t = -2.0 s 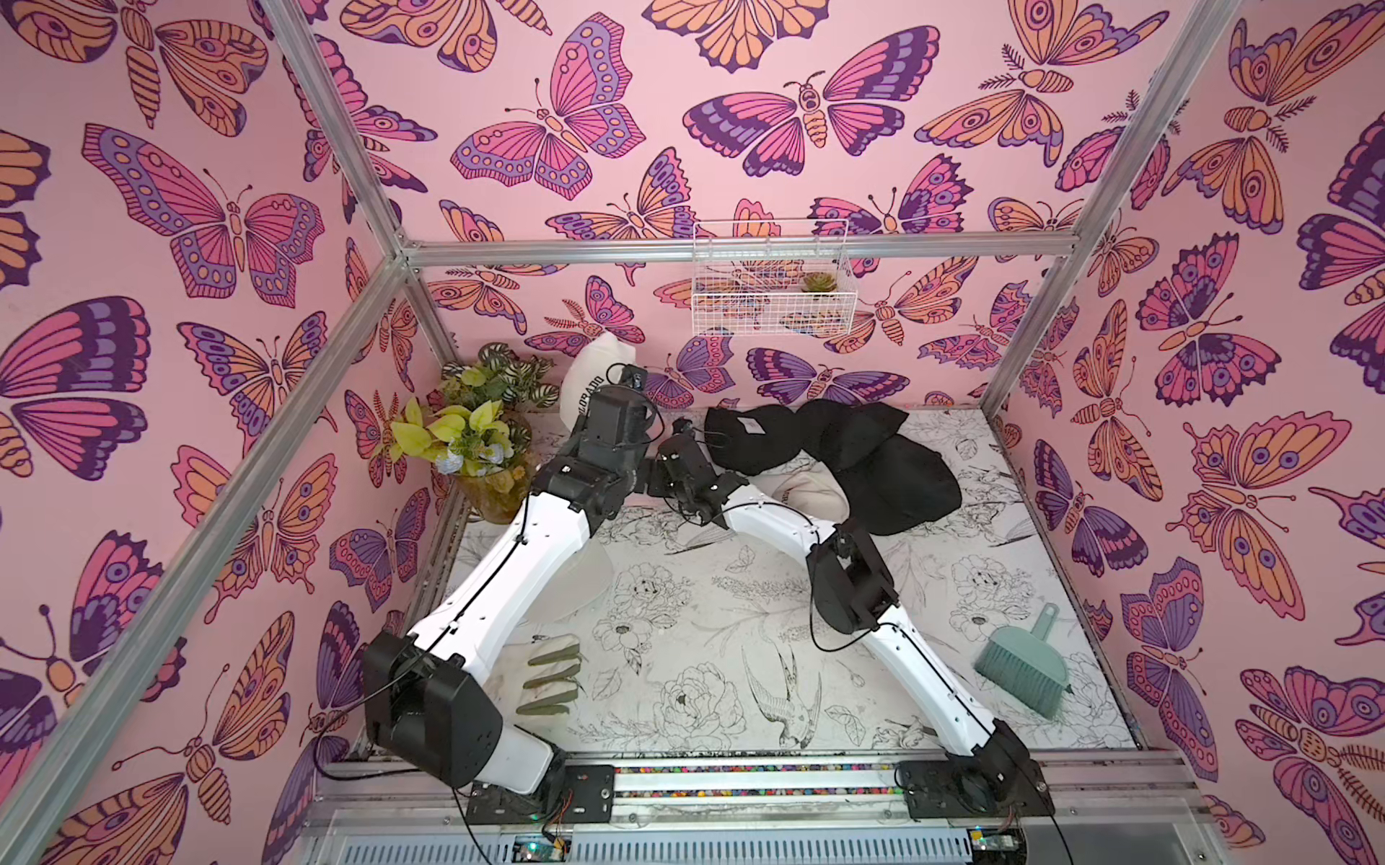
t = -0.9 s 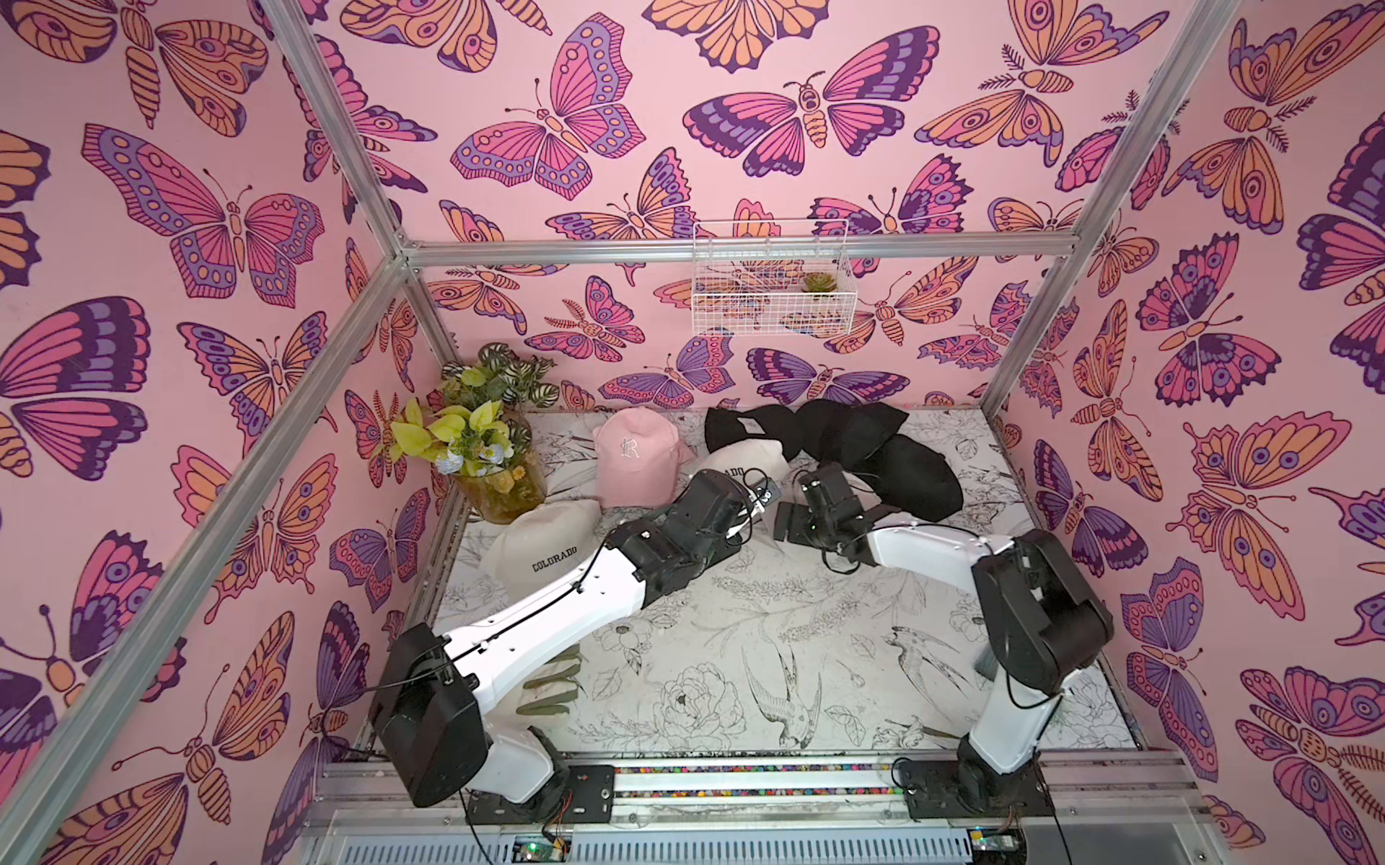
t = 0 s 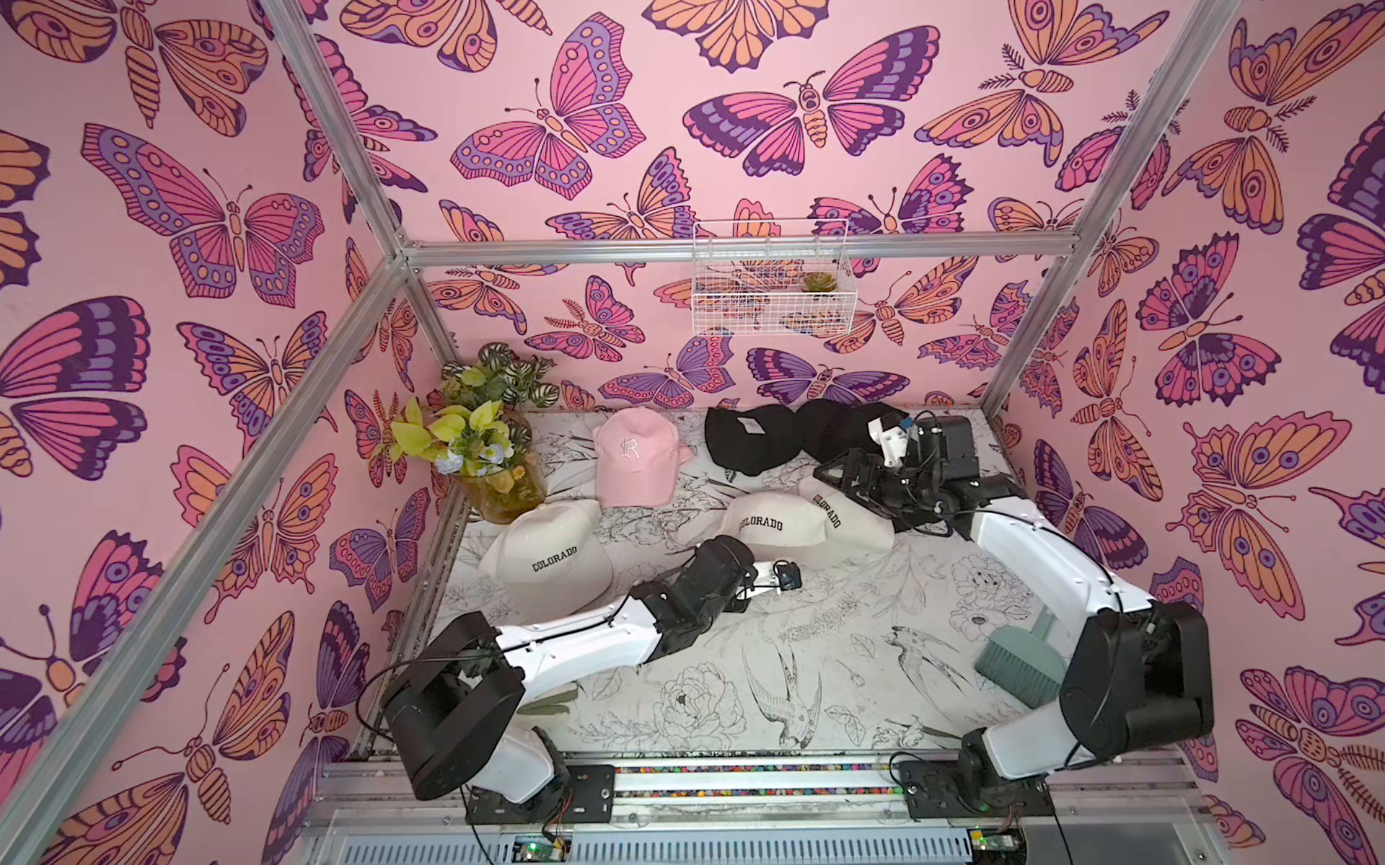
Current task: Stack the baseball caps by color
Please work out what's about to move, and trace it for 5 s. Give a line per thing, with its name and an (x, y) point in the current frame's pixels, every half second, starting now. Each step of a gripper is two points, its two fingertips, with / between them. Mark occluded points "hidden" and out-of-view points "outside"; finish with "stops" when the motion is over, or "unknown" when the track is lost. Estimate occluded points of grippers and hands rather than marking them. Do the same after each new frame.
white Colorado cap: (762, 532) (779, 513) (797, 509) (807, 513) (809, 511) (818, 505) (792, 535) (757, 574) (735, 597) stops
robot's left gripper: (741, 551)/(742, 554) (759, 532)/(760, 535) (769, 531)/(769, 533) (776, 540)/(776, 542) (777, 537)/(777, 539) (765, 534)/(774, 570) (663, 514)/(712, 538) (646, 530)/(681, 513) (638, 545)/(676, 526) (675, 612)/(719, 610) (682, 652)/(724, 650)
robot's right gripper: (816, 471)/(845, 491) (806, 486)/(831, 506) (840, 467)/(870, 485) (822, 470)/(838, 486) (827, 478)/(835, 485) (837, 473)/(838, 473) (802, 486)/(802, 486) (745, 548)/(745, 547) (747, 584)/(754, 575) (745, 564)/(769, 550) (727, 582)/(752, 577)

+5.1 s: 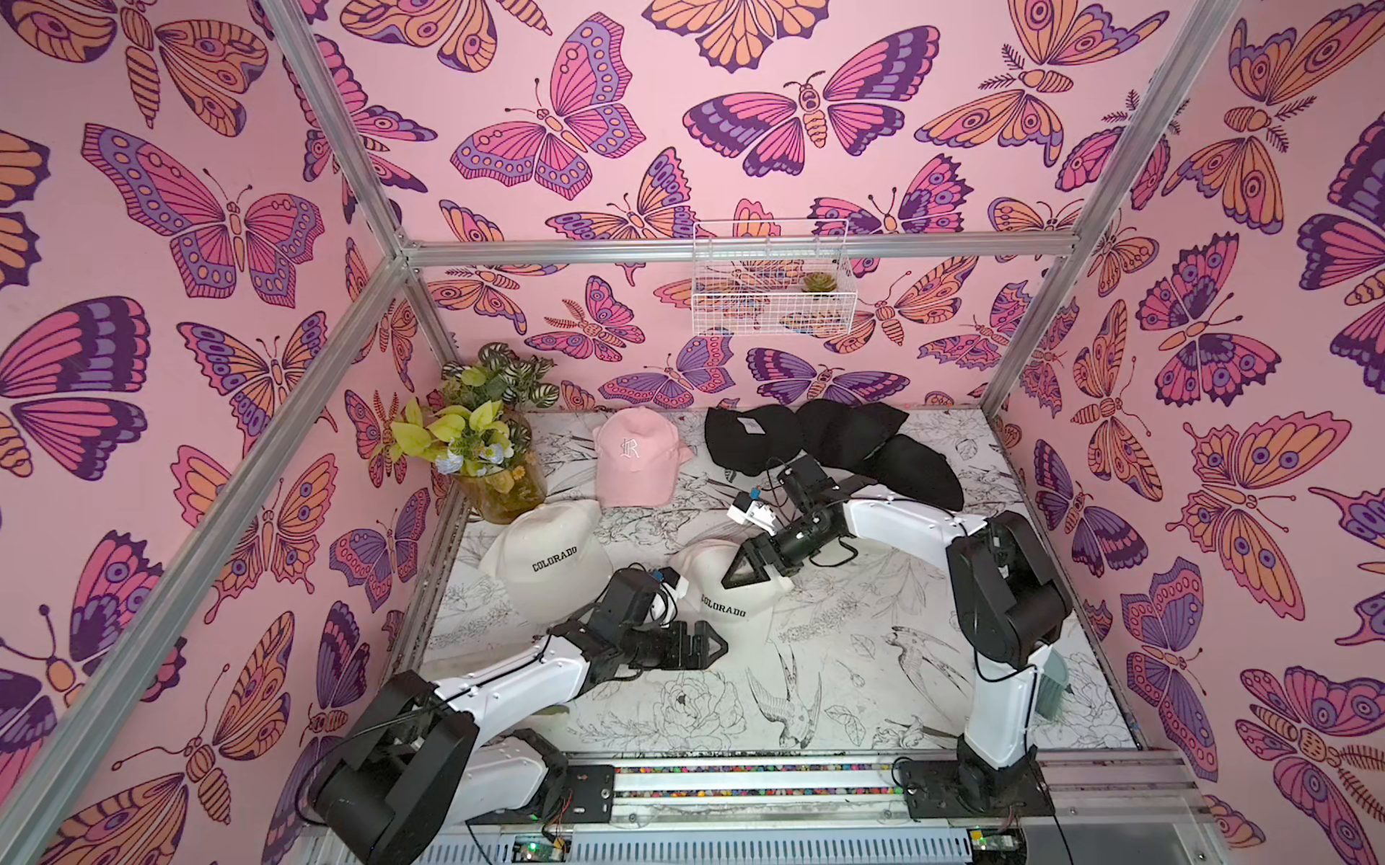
robot's left gripper: (683, 650)/(725, 648) (688, 643)/(730, 640) (684, 646)/(728, 642) (663, 603)/(711, 596) (641, 588)/(687, 566) (620, 581)/(661, 551) (606, 578)/(642, 541) (595, 610)/(618, 562) (588, 622)/(601, 575) (579, 607)/(589, 568) (564, 596)/(570, 579)
robot's right gripper: (722, 585)/(745, 581) (720, 578)/(729, 575) (720, 567)/(727, 565) (744, 573)/(744, 572) (743, 547)/(743, 546) (739, 541)/(755, 526) (754, 478)/(795, 475) (798, 470)/(840, 481) (813, 469)/(851, 484) (837, 465)/(877, 483) (851, 467)/(891, 490)

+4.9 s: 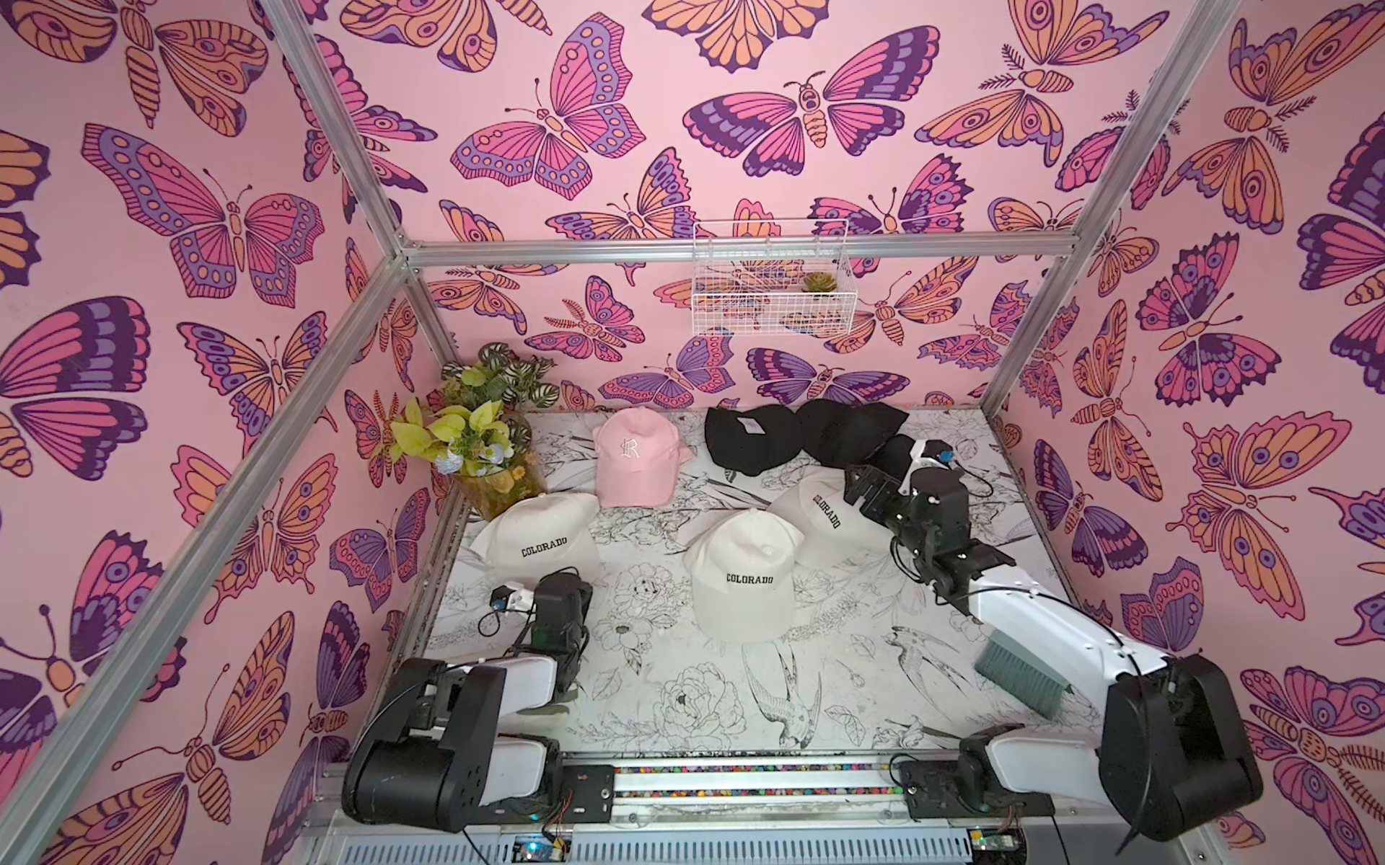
white Colorado cap: (539, 545) (539, 532) (561, 498) (597, 454) (699, 439) (760, 451) (779, 458) (788, 474) stops
robot's left gripper: (565, 598)/(571, 577) (565, 570)/(566, 568) (566, 559)/(568, 557) (597, 501)/(599, 500) (672, 482)/(673, 481) (718, 484)/(719, 483) (738, 494)/(739, 494) stops
robot's right gripper: (851, 467)/(891, 490) (857, 465)/(896, 490) (870, 470)/(904, 501) (854, 453)/(881, 481) (840, 442)/(841, 473) (833, 436)/(832, 464) (814, 435)/(811, 462) (813, 433)/(806, 452) (809, 453)/(829, 467) (865, 453)/(885, 479) (833, 454)/(841, 484)

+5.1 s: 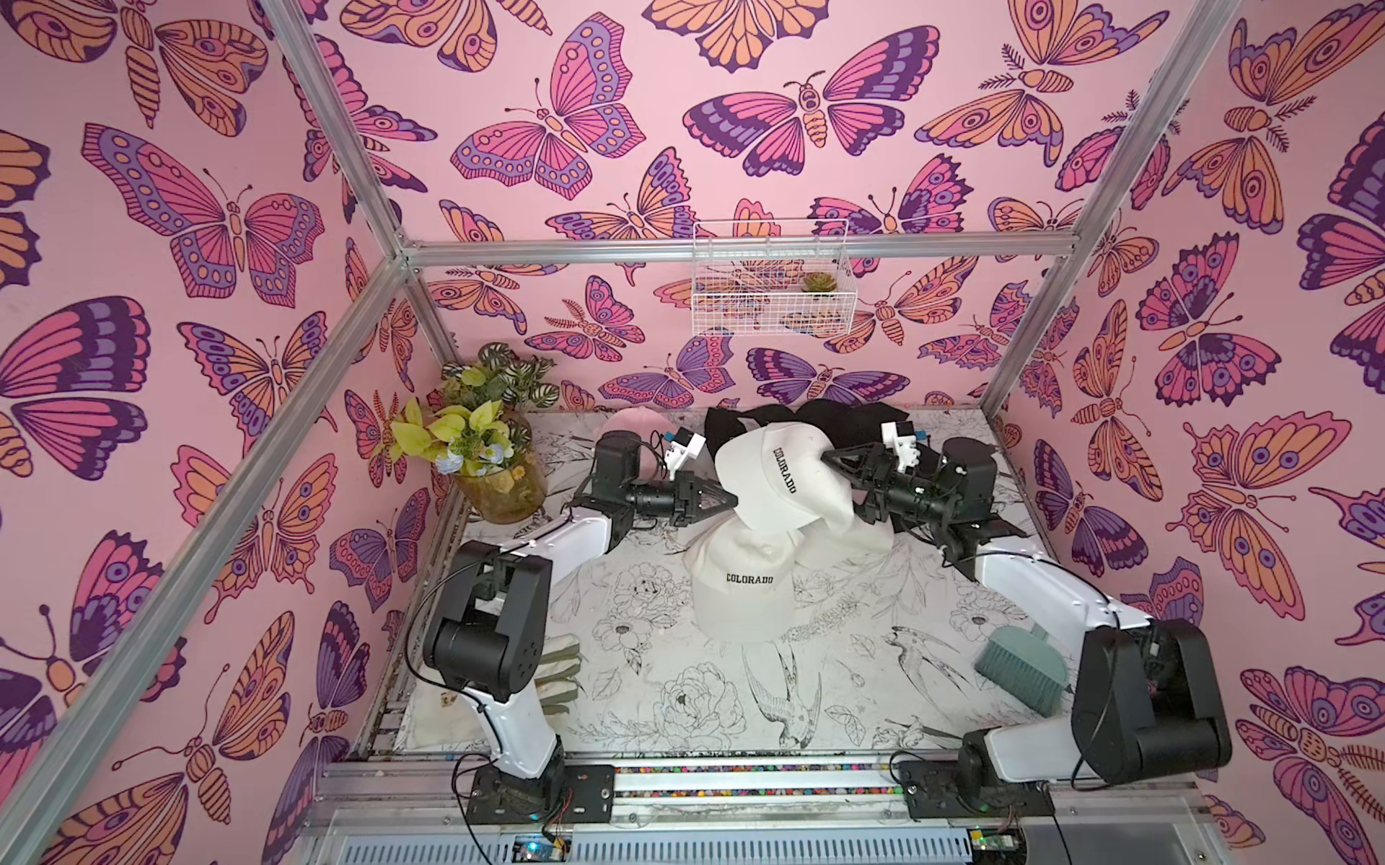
white Colorado cap: (783, 476) (781, 482) (781, 484) (781, 484) (774, 500) (763, 556) (766, 567) (768, 569) (767, 570) (754, 568) (723, 564)
robot's left gripper: (737, 503)/(738, 502) (733, 512)/(733, 512) (732, 516)/(733, 515) (732, 516)/(733, 515) (690, 484)/(707, 486) (687, 487)/(704, 525) (737, 535)/(749, 581) (744, 545)/(753, 582) (749, 570)/(749, 572) (732, 545)/(732, 547) (721, 534)/(722, 536)
robot's right gripper: (824, 455)/(830, 485) (826, 432)/(820, 454) (808, 447)/(806, 460) (809, 460)/(810, 460) (786, 504)/(786, 502) (793, 586)/(793, 584) (799, 609)/(799, 607) (796, 613)/(796, 611) (791, 611)/(790, 609) (793, 615)/(789, 600) (787, 628)/(782, 601)

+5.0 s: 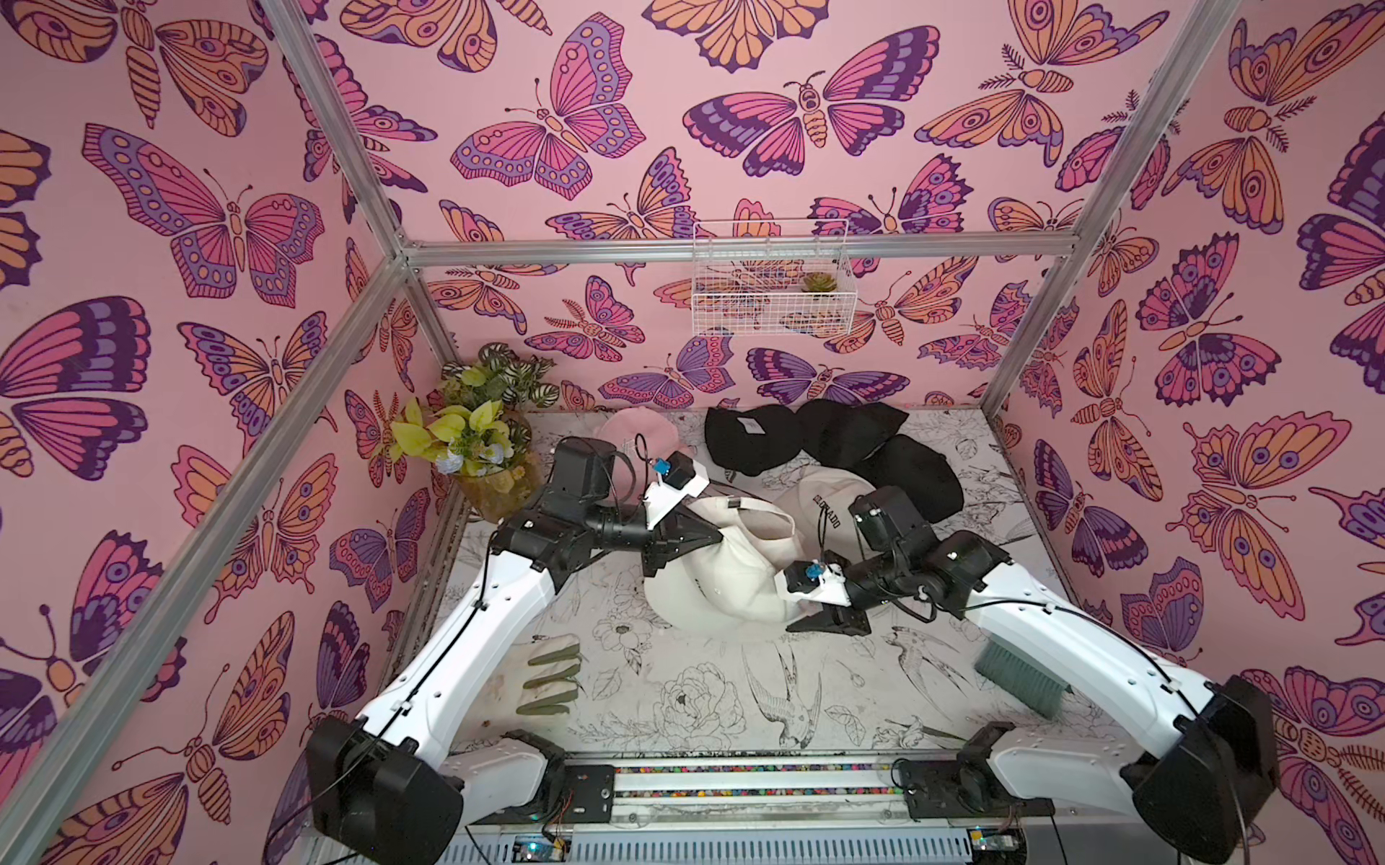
white Colorado cap: (723, 564) (712, 560) (719, 612) (728, 605) (732, 583) (738, 568) (744, 563) (754, 569) (750, 571) (745, 573) (731, 570)
robot's left gripper: (721, 534)/(722, 536) (717, 531)/(717, 533) (721, 545)/(721, 546) (718, 551)/(719, 552) (709, 521)/(710, 521) (708, 527)/(709, 527) (716, 509)/(717, 509) (720, 519)/(721, 519) (714, 529)/(715, 530) (711, 530)/(712, 530) (680, 527)/(691, 527)
robot's right gripper: (787, 628)/(782, 601) (775, 601)/(774, 595) (787, 622)/(787, 620) (785, 594)/(785, 594) (778, 553)/(778, 553) (784, 537)/(785, 537) (797, 525)/(797, 525) (798, 544)/(798, 544) (794, 544)/(795, 543) (789, 542)/(790, 541) (791, 534)/(803, 533)

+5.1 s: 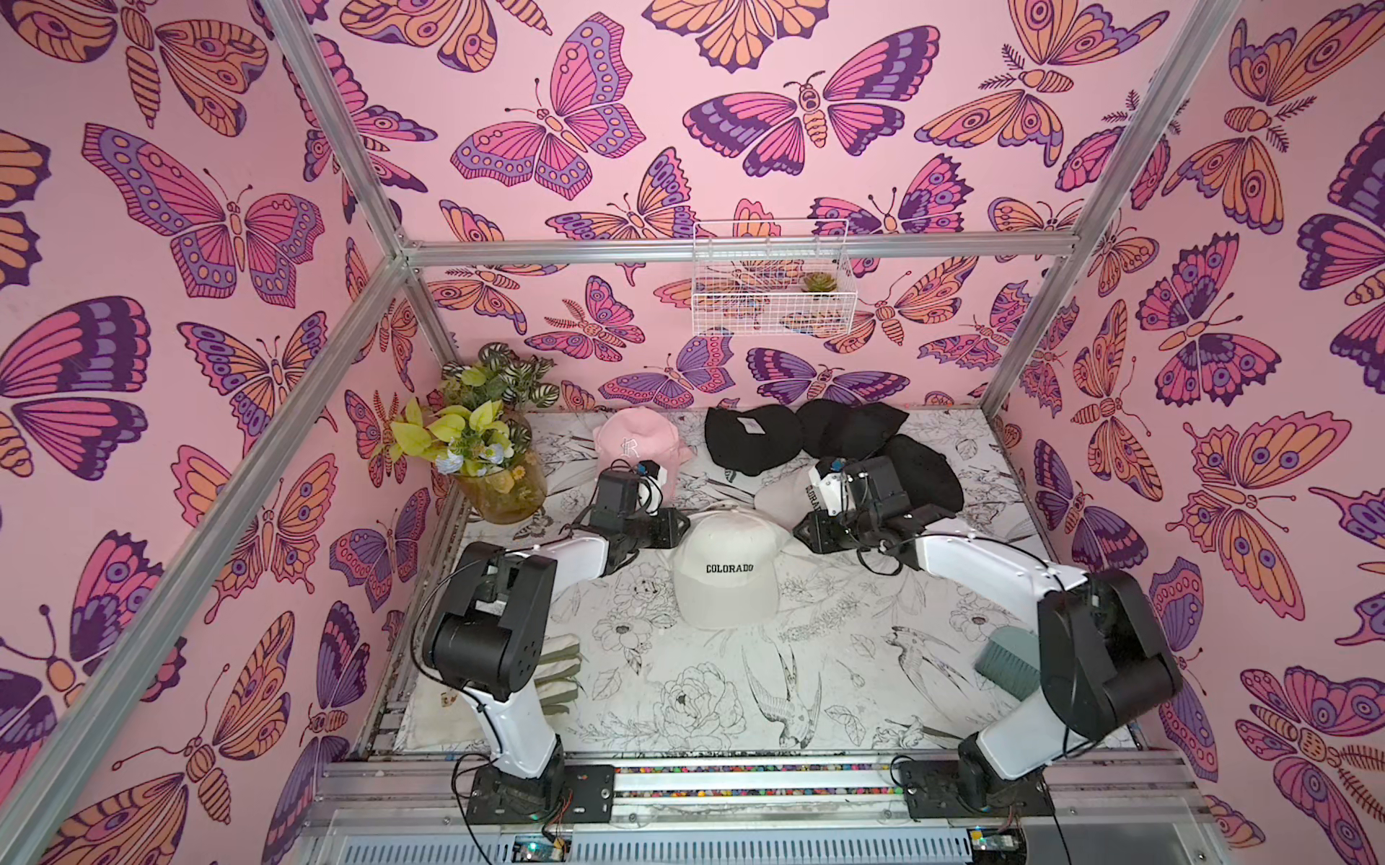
robot's left gripper: (674, 523)/(690, 523) (653, 500)/(684, 496) (663, 491)/(711, 490) (661, 505)/(708, 511) (662, 504)/(709, 513) (646, 462)/(698, 470) (618, 511)/(671, 506) (626, 537)/(674, 524) (630, 528)/(677, 513) (634, 536)/(680, 521) (640, 540)/(683, 523)
robot's right gripper: (795, 530)/(809, 529) (763, 584)/(767, 576) (763, 647)/(763, 646) (770, 641)/(770, 641) (761, 625)/(760, 623) (769, 607)/(778, 570) (849, 496)/(896, 505) (865, 515)/(902, 540) (838, 507)/(862, 536) (843, 490)/(866, 518) (825, 485)/(843, 508)

